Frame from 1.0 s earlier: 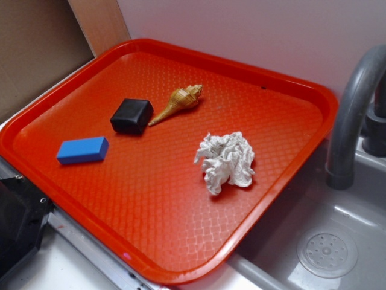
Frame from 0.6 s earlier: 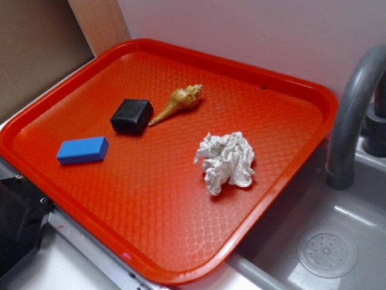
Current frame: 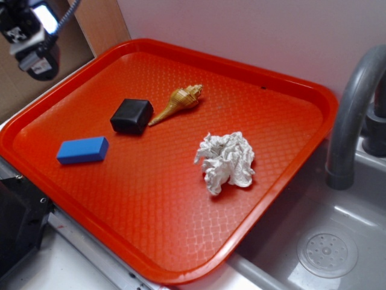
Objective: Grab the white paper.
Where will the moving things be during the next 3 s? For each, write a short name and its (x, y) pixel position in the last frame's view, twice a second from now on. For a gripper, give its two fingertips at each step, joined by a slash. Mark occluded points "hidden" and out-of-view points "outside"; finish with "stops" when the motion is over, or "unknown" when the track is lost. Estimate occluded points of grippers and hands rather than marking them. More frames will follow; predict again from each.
crumpled white paper: (226, 161) (226, 161) (226, 161) (234, 175) (239, 181) (222, 172) (168, 108)
robot's right gripper: (62, 22)/(65, 53) (159, 70)/(149, 102) (214, 110)/(194, 142) (242, 155)/(220, 193) (240, 165)/(228, 202) (223, 167)/(221, 186) (158, 101)/(164, 115)

